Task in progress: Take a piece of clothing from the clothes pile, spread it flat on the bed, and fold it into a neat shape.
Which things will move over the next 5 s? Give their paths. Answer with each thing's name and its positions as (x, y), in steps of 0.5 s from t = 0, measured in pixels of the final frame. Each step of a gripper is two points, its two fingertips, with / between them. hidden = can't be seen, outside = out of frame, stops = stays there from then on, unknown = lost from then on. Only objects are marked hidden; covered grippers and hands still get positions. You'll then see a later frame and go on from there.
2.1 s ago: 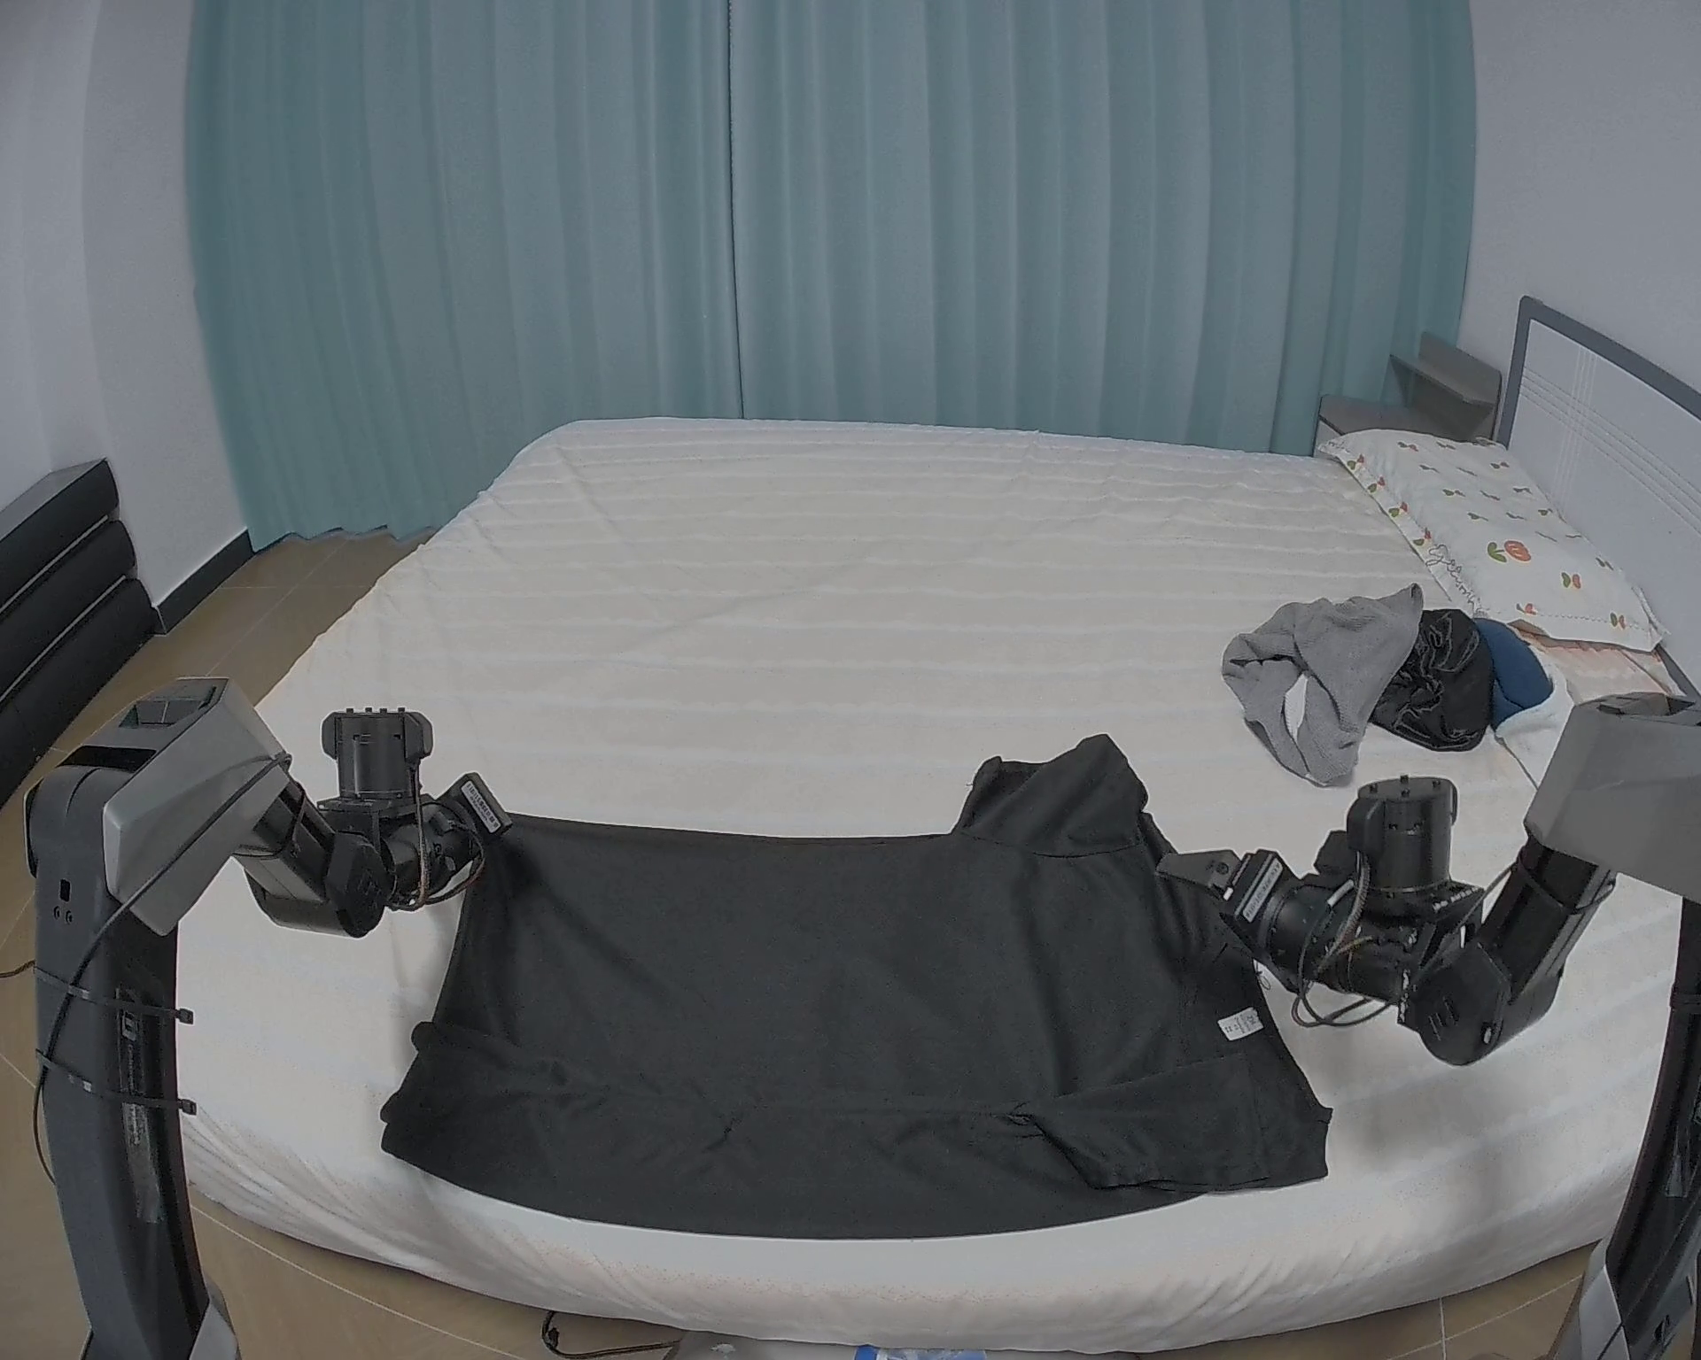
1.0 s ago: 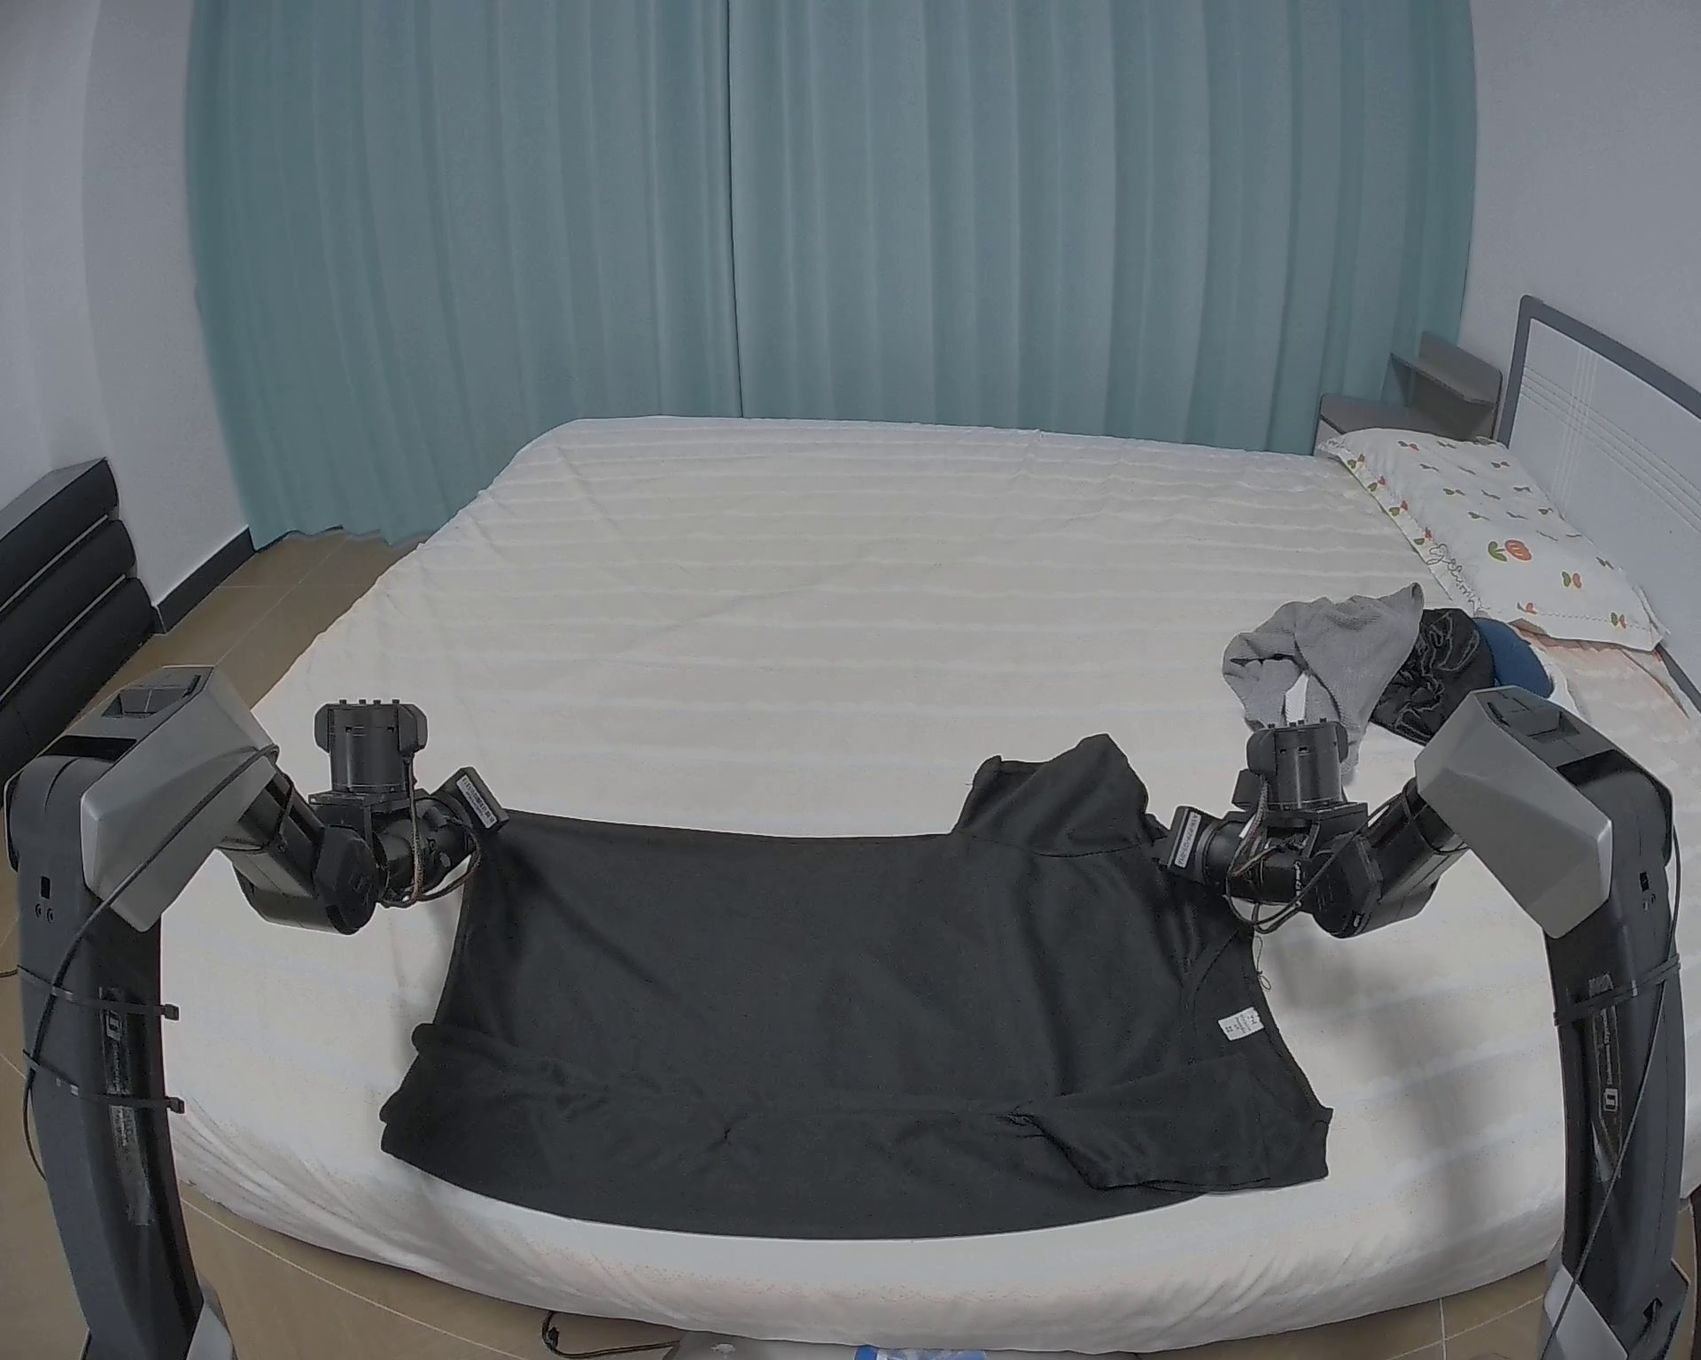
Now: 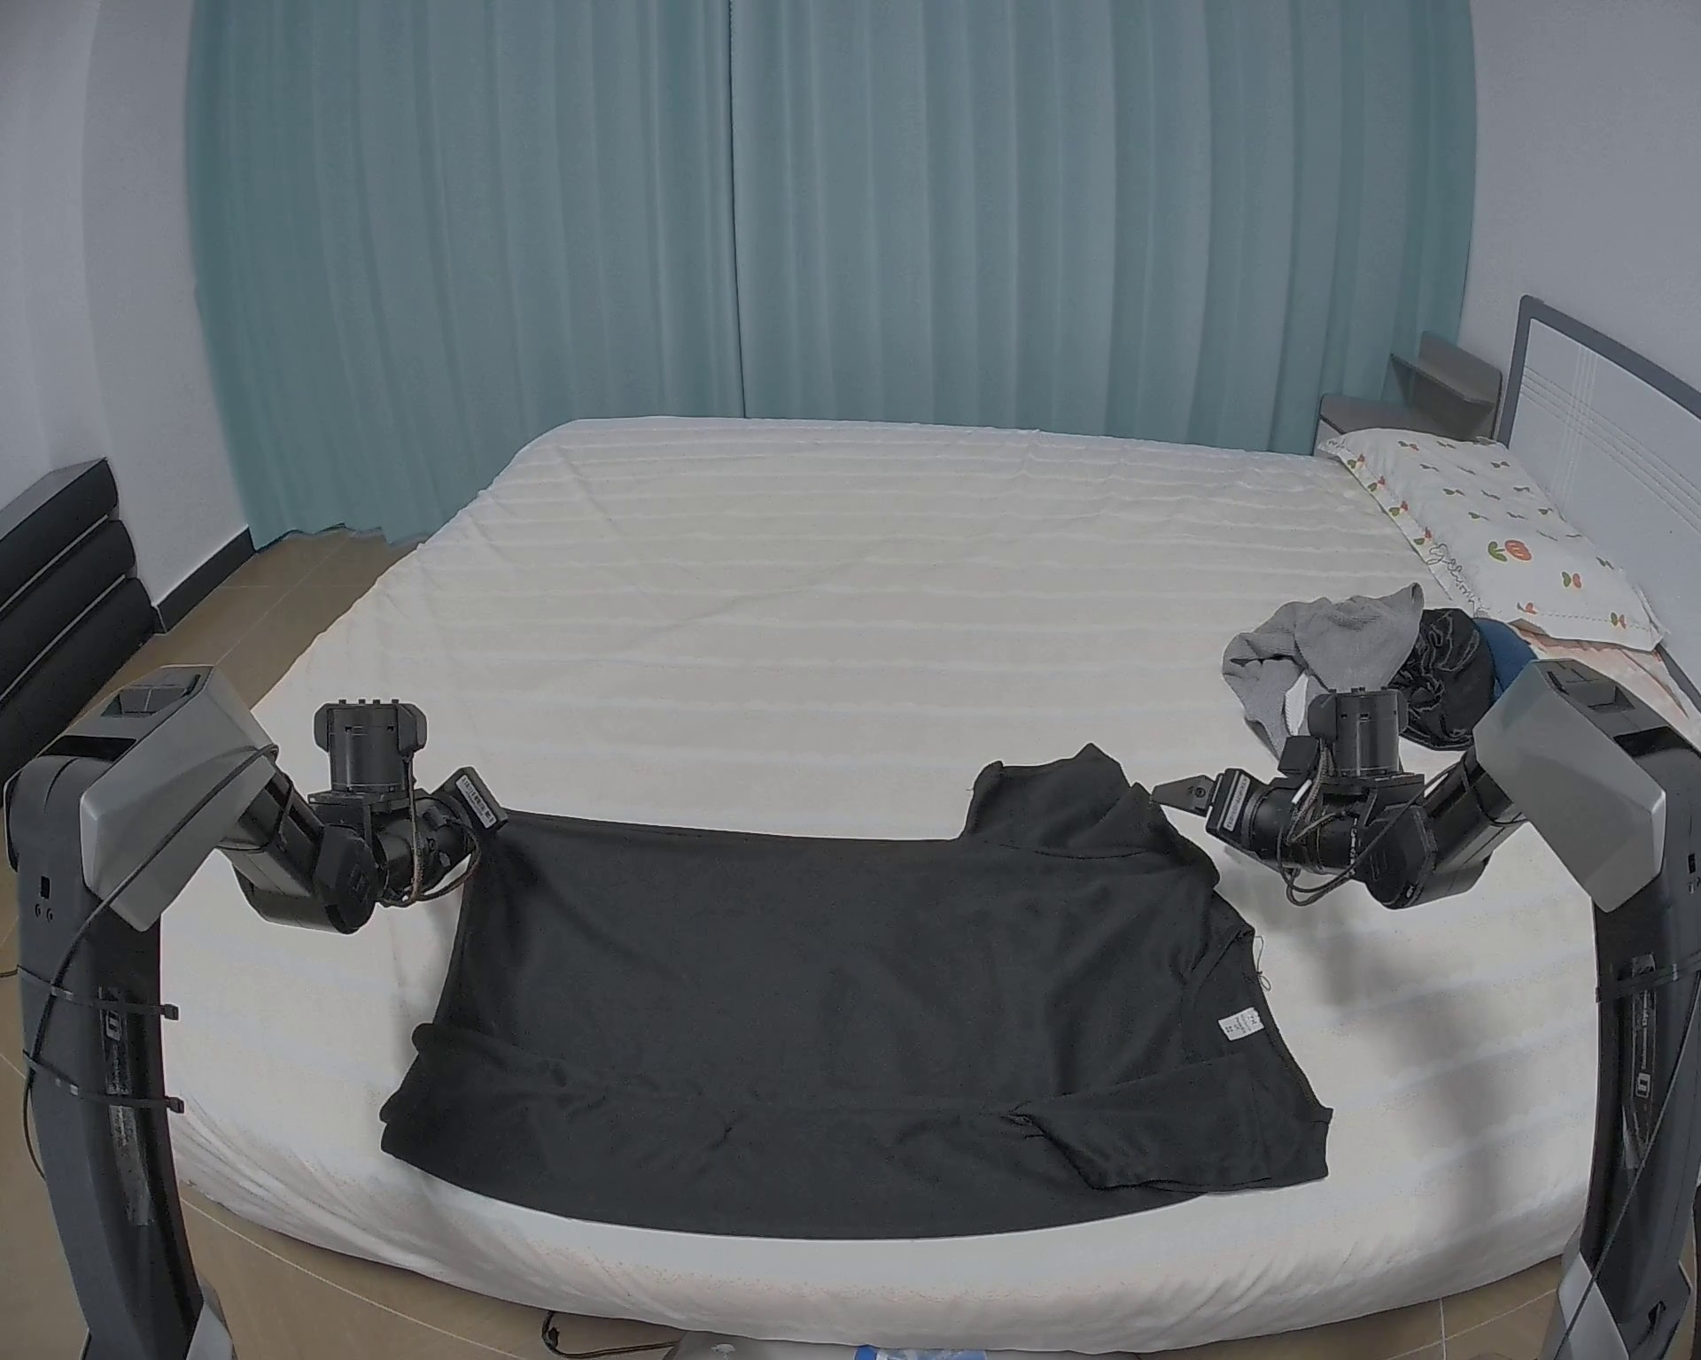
black T-shirt: (866, 1009) (866, 1009) (866, 1009) (858, 995) (858, 982) (858, 990) (853, 1001) (857, 1036) (860, 1054) stops
robot's left gripper: (480, 825)/(484, 821) (481, 824)/(485, 821) (480, 823)/(484, 820) (461, 806)/(466, 803) (456, 803)/(460, 799) (455, 814)/(459, 811) (443, 828)/(447, 824) (434, 900)/(439, 896) (439, 977)/(443, 974) (428, 971)/(432, 968) (424, 997)/(428, 994)
robot's right gripper: (1156, 793)/(1227, 834) (1113, 797)/(1187, 826) (1142, 809)/(1146, 810) (1177, 757)/(1181, 759) (1194, 735)/(1198, 738) (1201, 761)/(1205, 763) (1227, 795)/(1230, 797) (1246, 888)/(1250, 890) (1243, 988)/(1247, 990) (1261, 963)/(1264, 965) (1260, 1012)/(1264, 1013)

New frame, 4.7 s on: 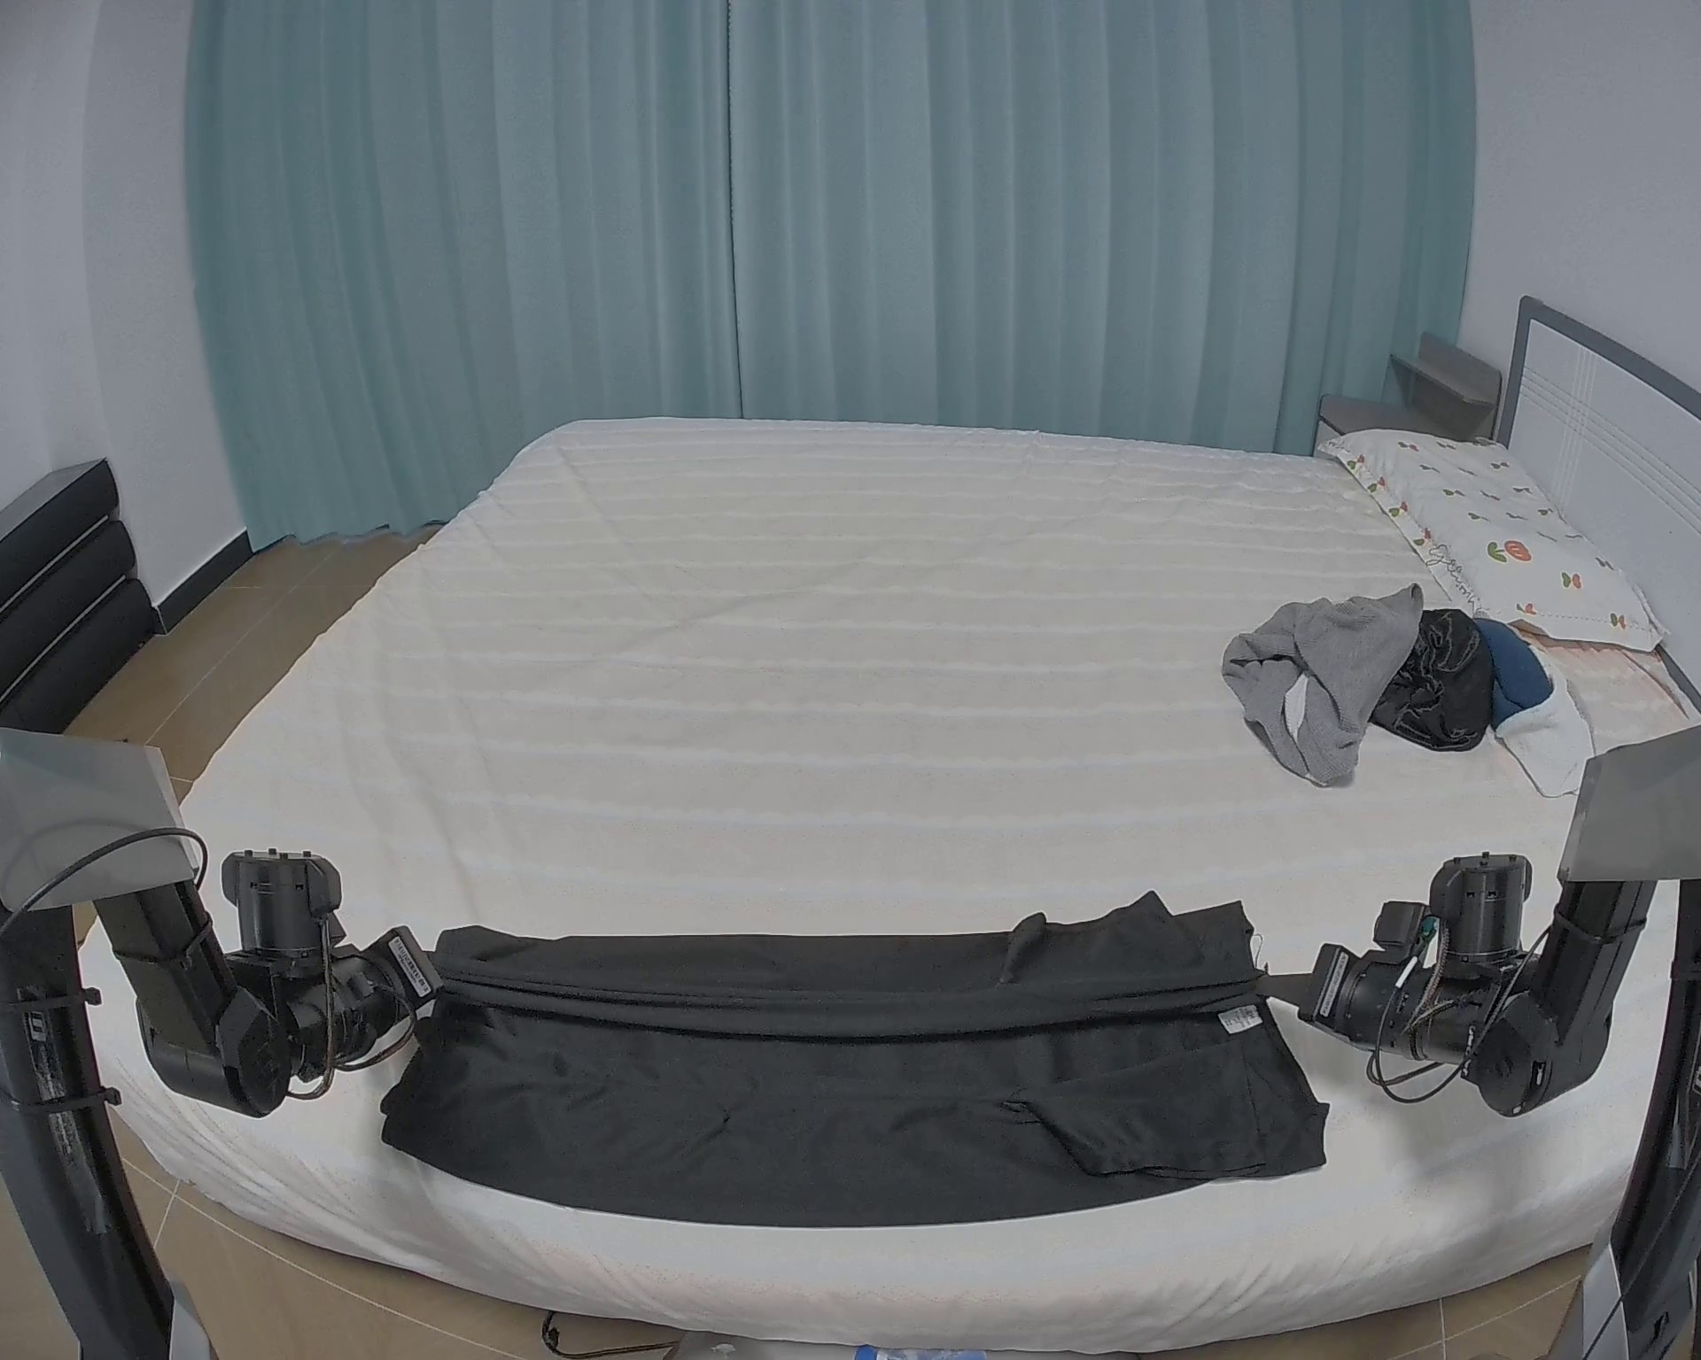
robot's left gripper: (420, 978)/(425, 975) (423, 1015)/(434, 1008) (382, 1012)/(458, 949) (390, 933)/(459, 858) (430, 961)/(495, 897) (440, 932)/(443, 928) (436, 938)/(444, 929) (411, 976)/(474, 900) stops
robot's right gripper: (1266, 979)/(1269, 981) (1252, 1025)/(1266, 1031) (1236, 936)/(1297, 977) (1217, 867)/(1267, 932) (1202, 900)/(1252, 964) (1207, 901)/(1257, 965) (1210, 895)/(1260, 960) (1202, 885)/(1253, 950) (1200, 925)/(1261, 983) (1194, 944)/(1260, 996) (1198, 927)/(1264, 979)

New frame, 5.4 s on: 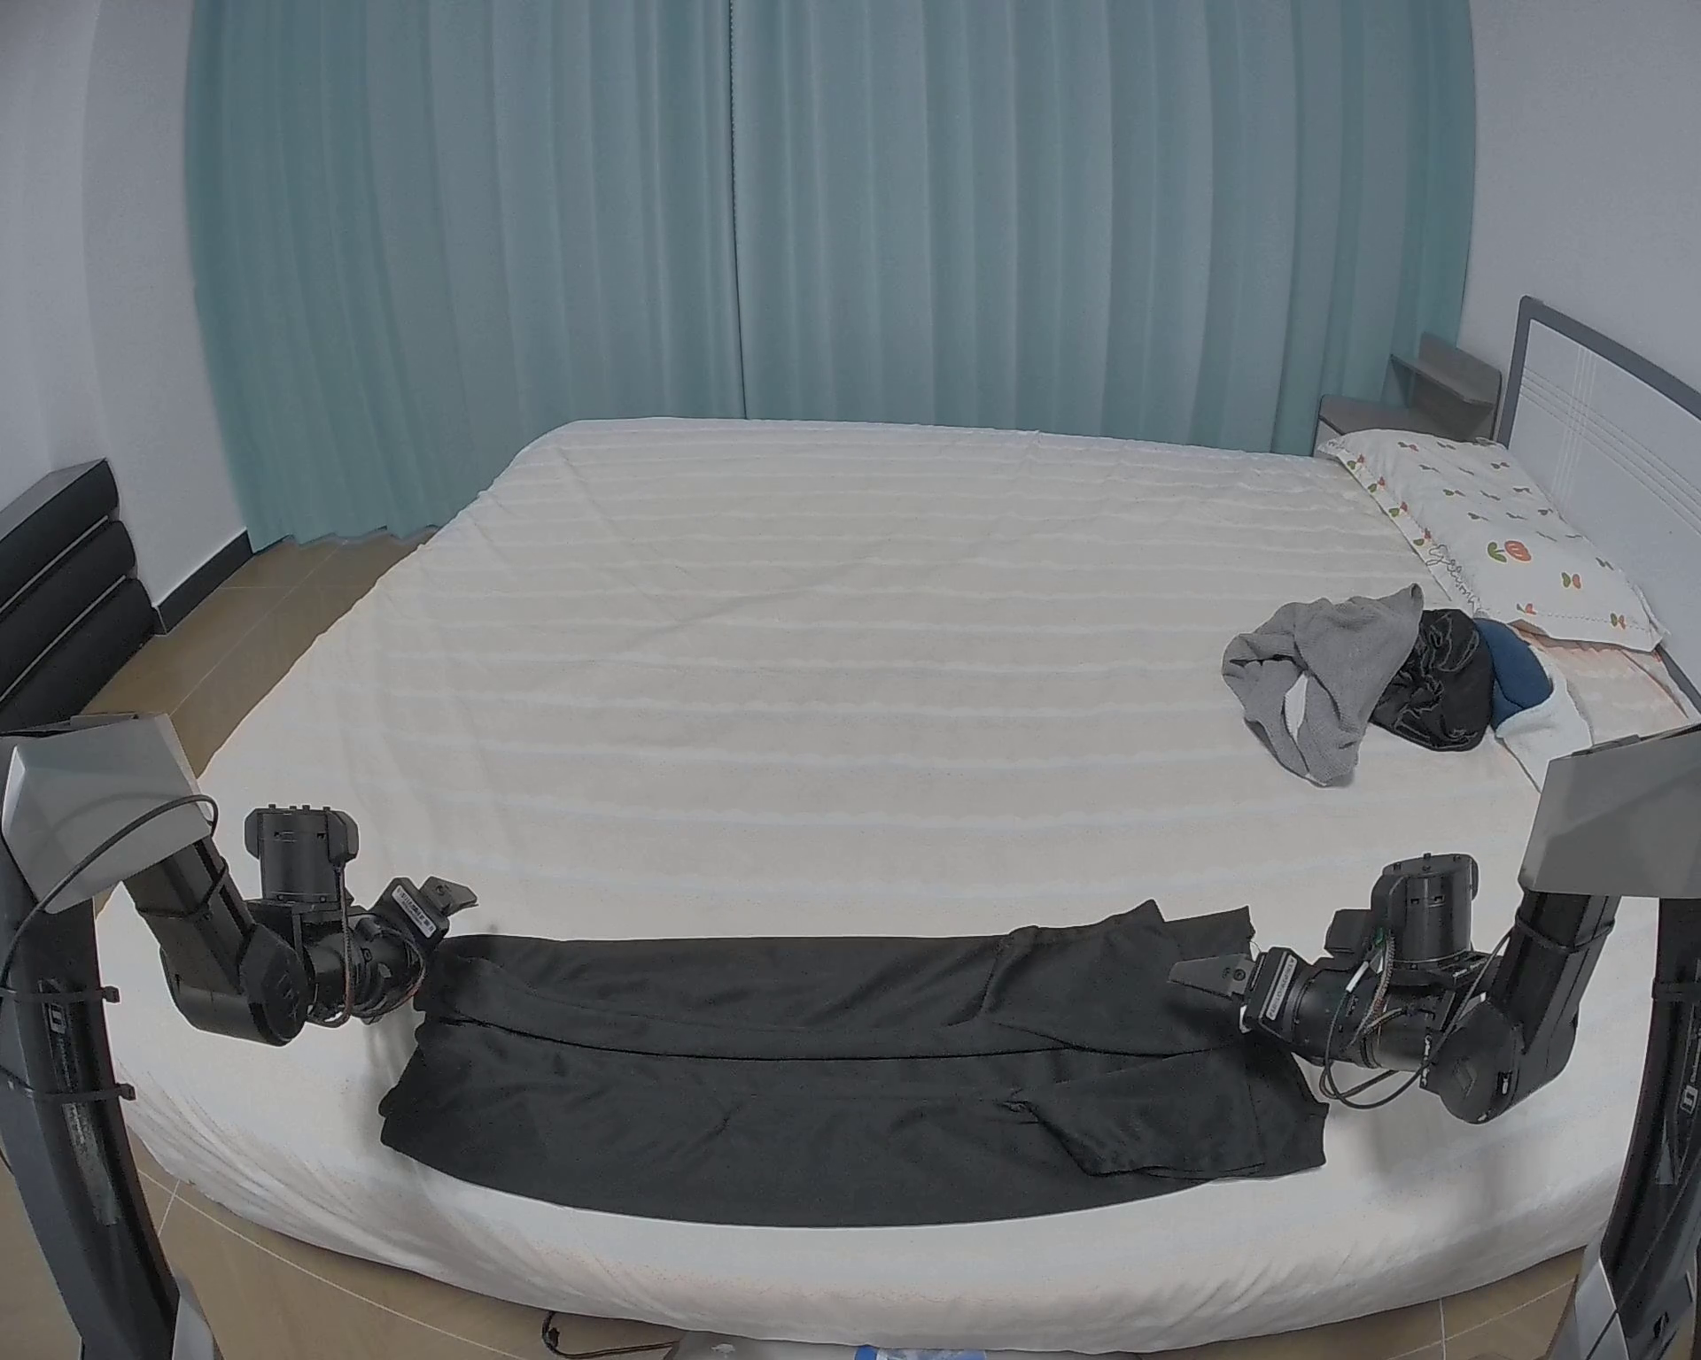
black T-shirt: (858, 1068) (858, 1068) (861, 1068) (861, 1068) (861, 1067) (860, 1066) (859, 1066) (855, 1048) (849, 1020) (844, 1006) (845, 1000)
robot's left gripper: (407, 981)/(469, 904) (407, 981)/(469, 904) (406, 980)/(466, 902) (396, 985)/(462, 909) (416, 990)/(497, 928) (443, 980)/(498, 943) (452, 953)/(457, 950) (420, 875)/(424, 871) (404, 809)/(408, 804) (406, 787)/(409, 782) (408, 783)/(410, 778)
robot's right gripper: (1176, 969)/(1246, 1014) (1169, 987)/(1228, 1023) (1223, 1002)/(1228, 1005) (1233, 997)/(1238, 1000) (1233, 997)/(1238, 1001) (1227, 1004)/(1232, 1007) (1228, 991)/(1233, 995) (1235, 922)/(1240, 926) (1231, 815)/(1235, 820) (1218, 803)/(1221, 807) (1208, 773)/(1212, 777)

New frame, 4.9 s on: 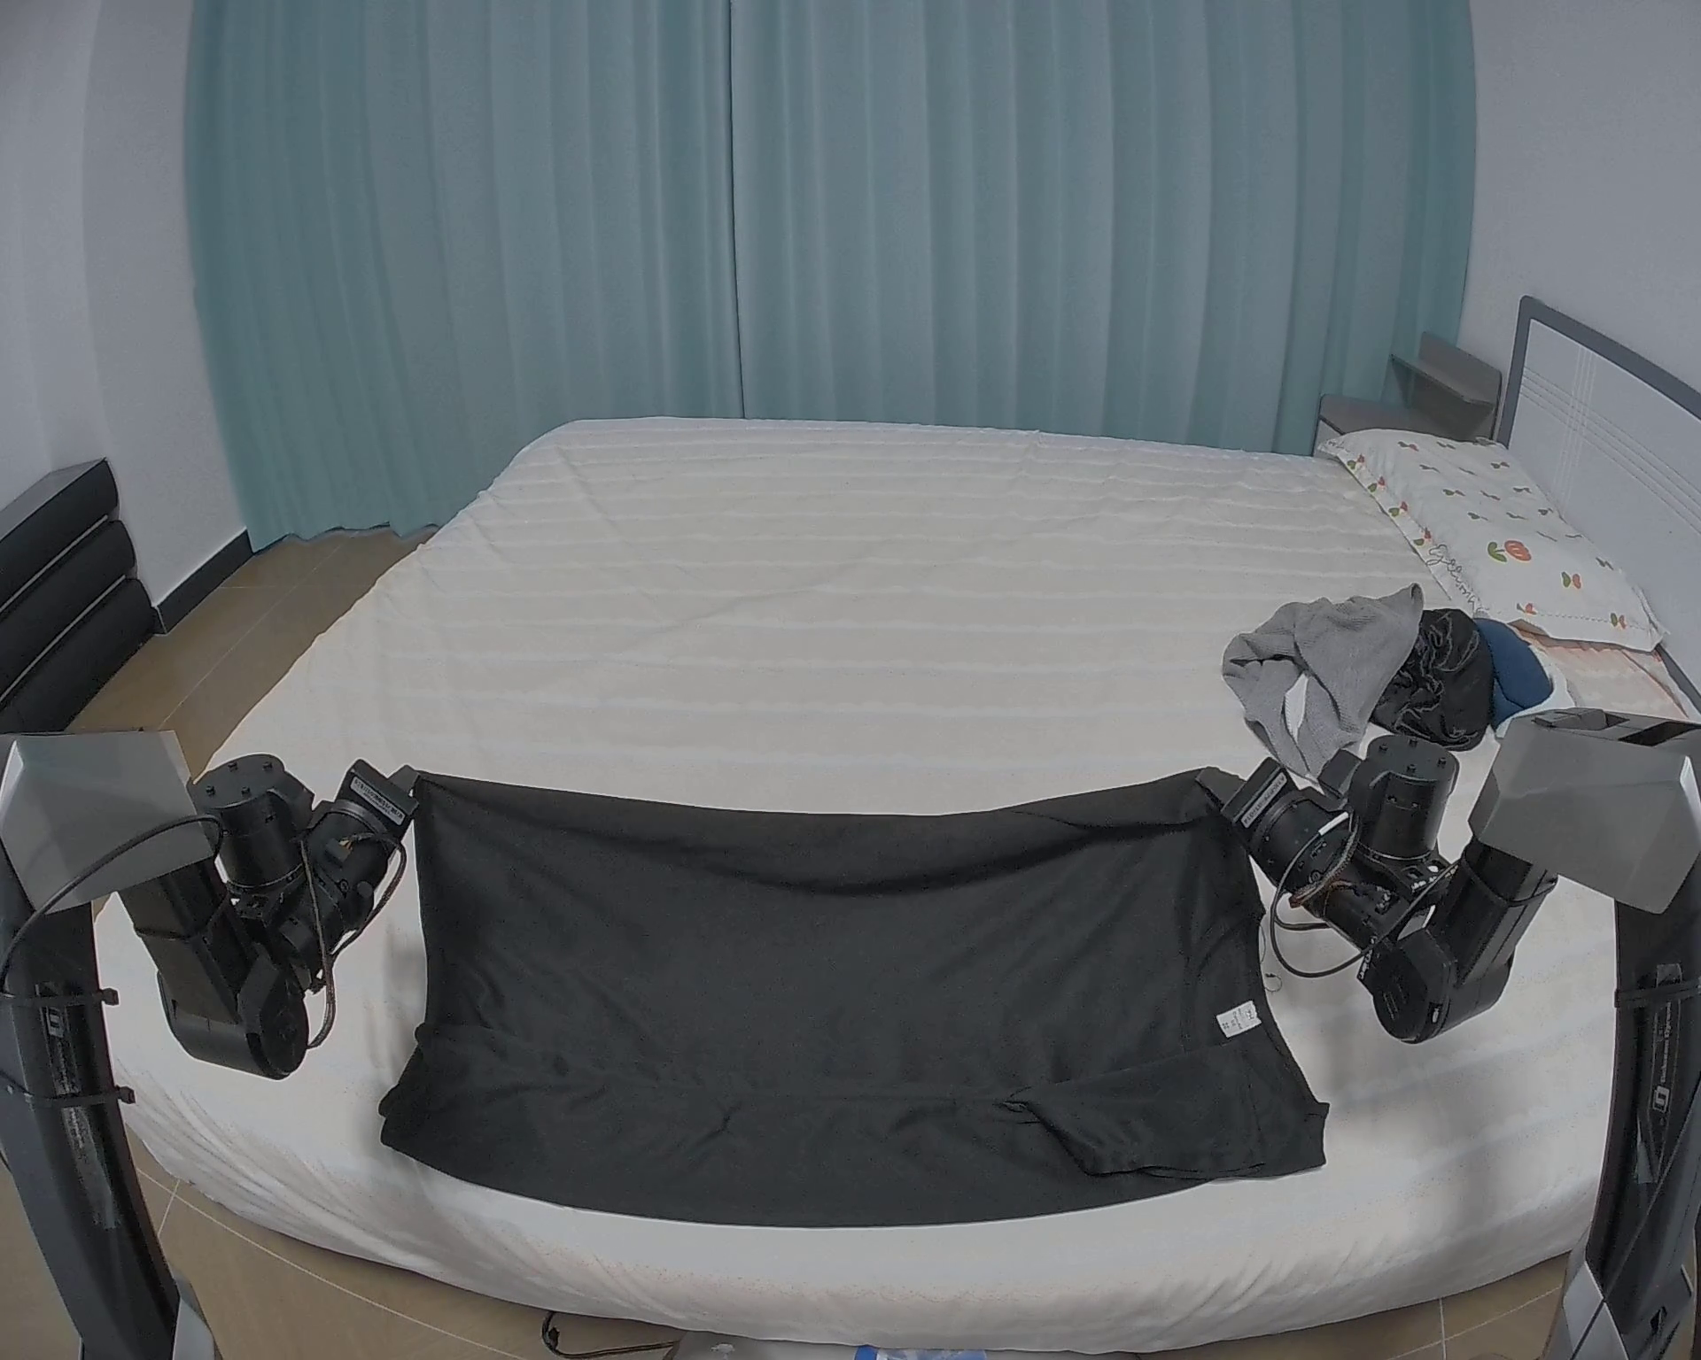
black T-shirt: (845, 993) (845, 1025) (853, 1057) (853, 1063) stops
robot's left gripper: (408, 782)/(410, 777) (410, 824)/(412, 819) (409, 951)/(413, 948) (413, 998)/(417, 994) (395, 1004)/(399, 1000) (372, 1056)/(442, 1003) (371, 979)/(428, 905) (418, 933)/(464, 844) (420, 939)/(467, 852) stops
robot's right gripper: (1208, 773)/(1212, 777) (1217, 834)/(1221, 839) (1231, 958)/(1236, 961) (1241, 1004)/(1245, 1007) (1248, 1008)/(1253, 1010) (1222, 989)/(1283, 1018) (1206, 910)/(1272, 947) (1149, 950)/(1214, 982) (1185, 984)/(1195, 988) (1217, 994)/(1221, 995) (1201, 954)/(1254, 983)

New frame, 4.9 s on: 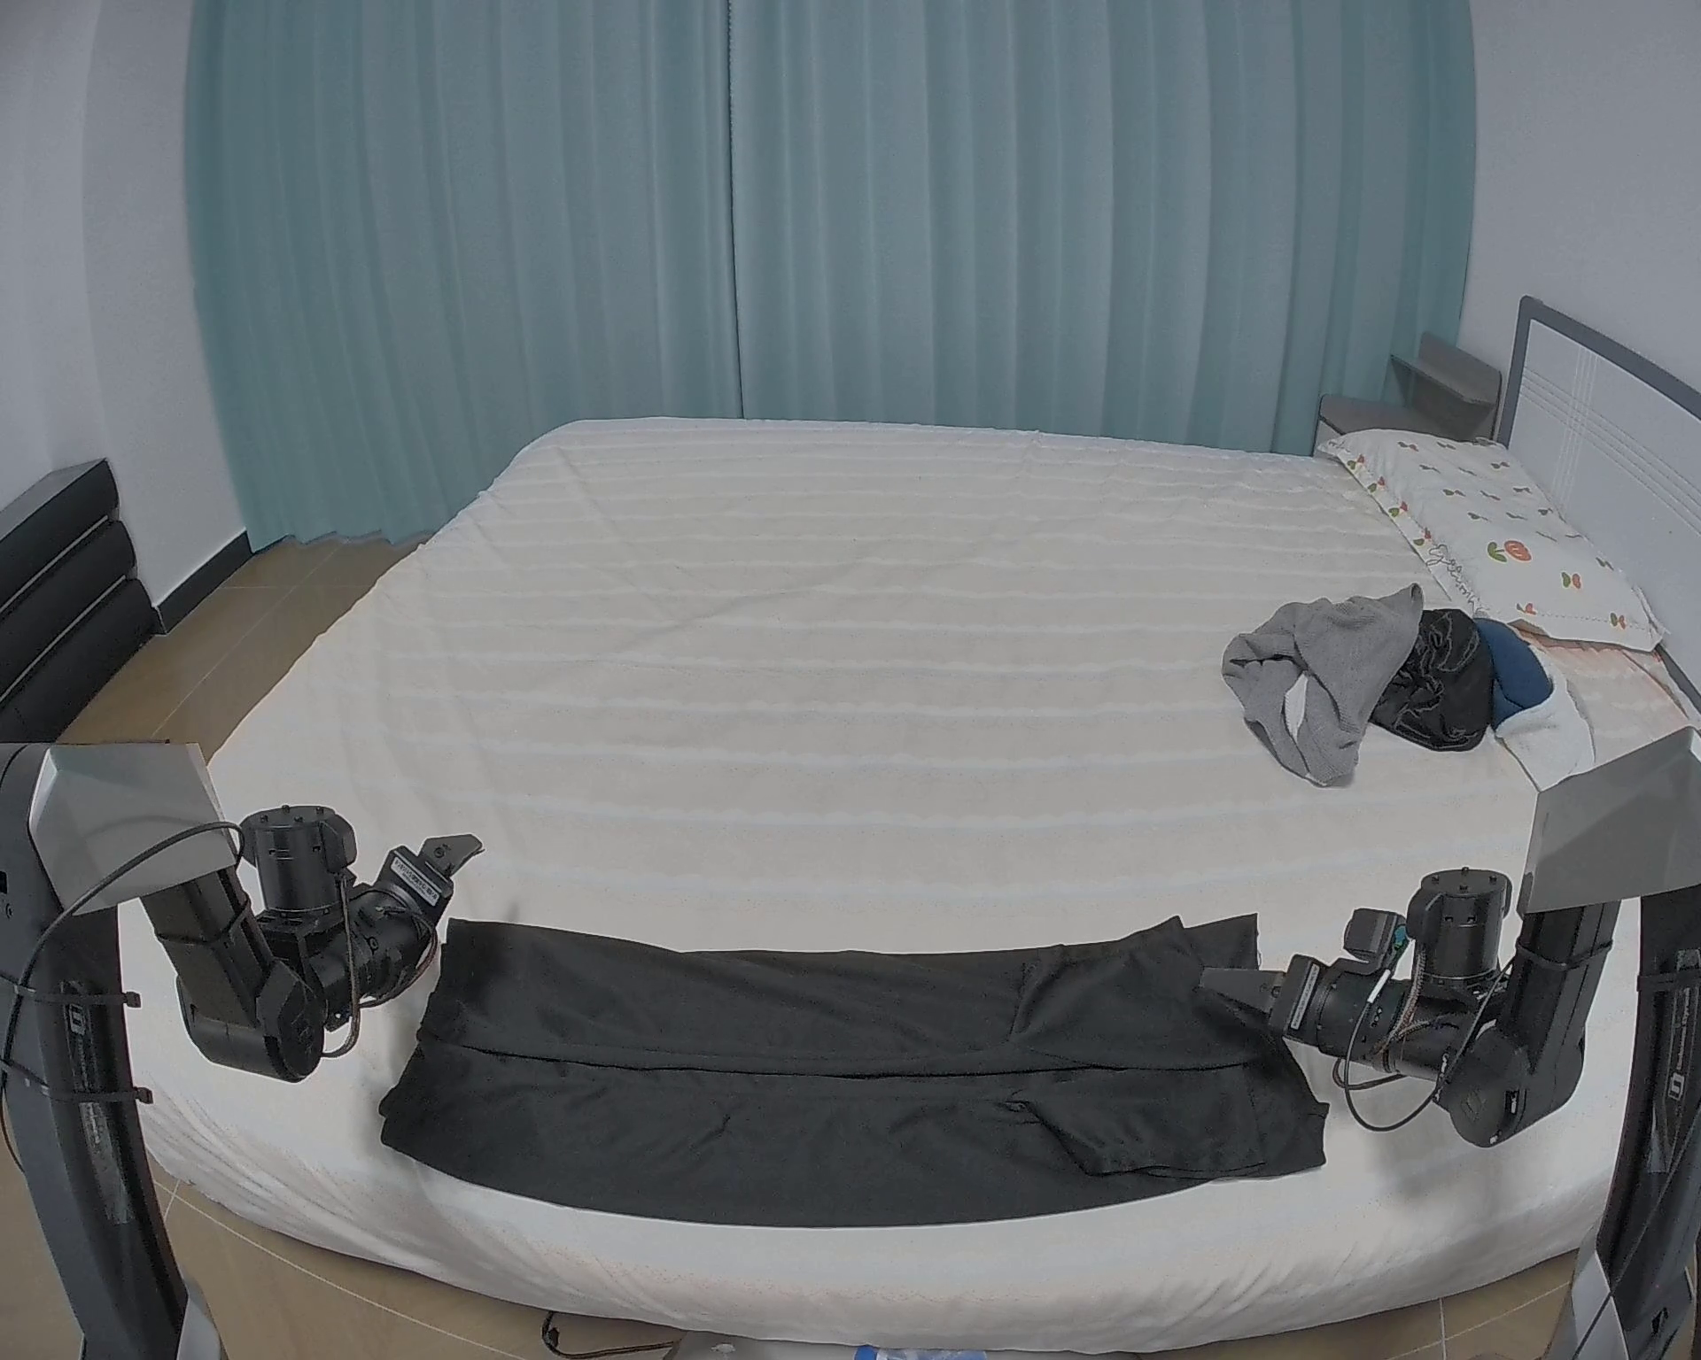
black T-shirt: (853, 1073) (853, 1072) (853, 1071) (853, 1070) (853, 1069) (853, 1068) (853, 1055) (850, 1007) stops
robot's left gripper: (430, 934)/(476, 849) (461, 915)/(464, 910) (443, 917)/(447, 913) (432, 923)/(435, 918) (423, 926)/(426, 922) (397, 976)/(450, 901) (371, 1015)/(420, 929) (378, 1023)/(427, 937) (384, 1033)/(432, 948) stops
robot's right gripper: (1208, 972)/(1244, 988) (1234, 882)/(1286, 931) (1215, 881)/(1269, 932) (1220, 905)/(1224, 910) (1227, 899)/(1232, 904) (1220, 850)/(1270, 911) (1226, 896)/(1278, 964) (1156, 977)/(1213, 1056) (1130, 1002)/(1194, 1080) (1188, 1000)/(1253, 1077) (1199, 993)/(1262, 1071)

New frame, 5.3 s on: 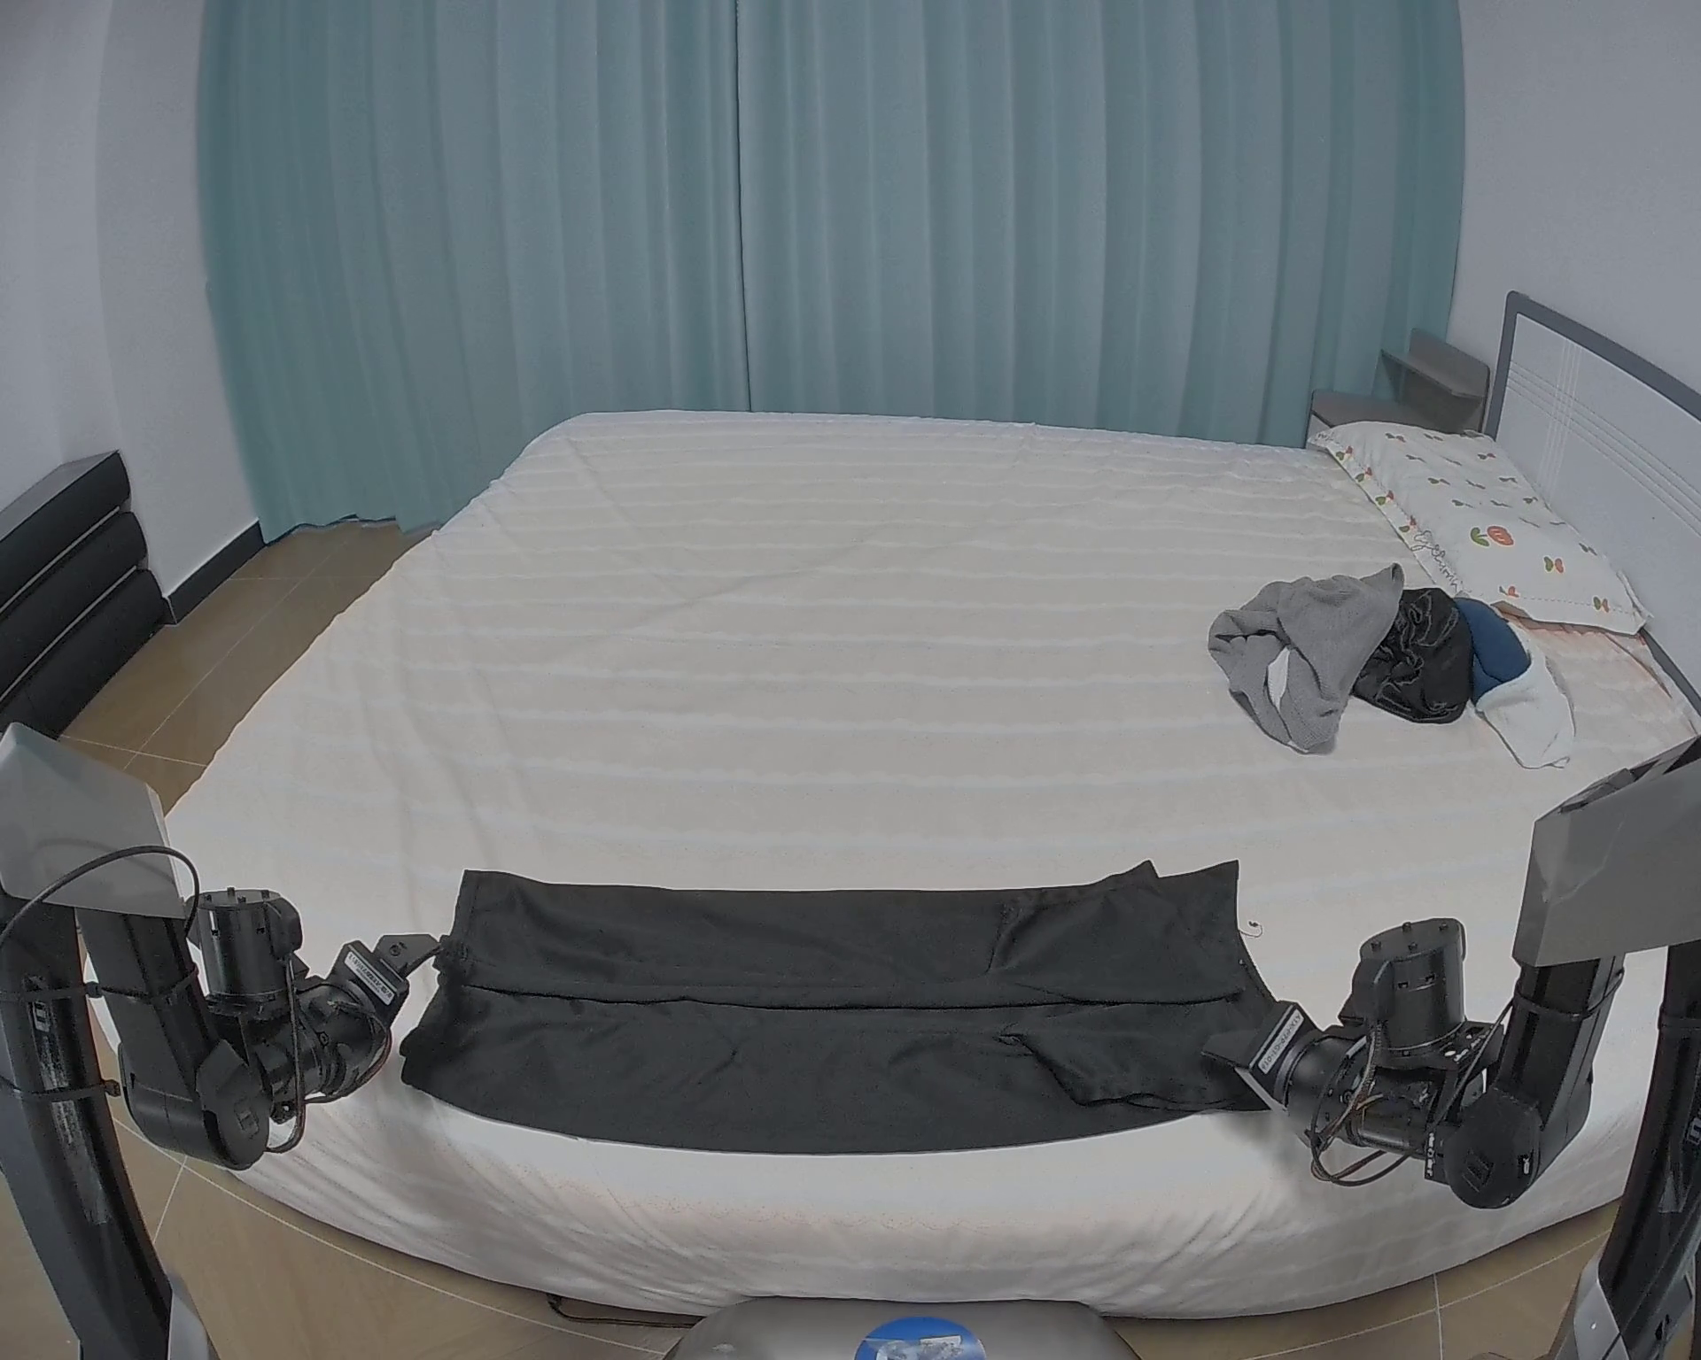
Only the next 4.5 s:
black T-shirt: (850, 1007) (853, 1007) (853, 1007) (855, 1043) (856, 1070) stops
robot's left gripper: (385, 1034)/(434, 949) (385, 1034)/(433, 949) (379, 1029)/(427, 944) (375, 1015)/(418, 925) (365, 978)/(411, 888) (387, 948)/(459, 883) (411, 1008)/(498, 972) (429, 1028)/(519, 996) (463, 998)/(469, 996) (460, 991)/(466, 989)
robot's right gripper: (1212, 1040)/(1238, 1067) (1247, 1058)/(1251, 1062) (1218, 1023)/(1284, 1087) (1270, 948)/(1325, 1028) (1269, 949)/(1322, 1030) (1263, 957)/(1318, 1037) (1254, 969)/(1308, 1047) stops

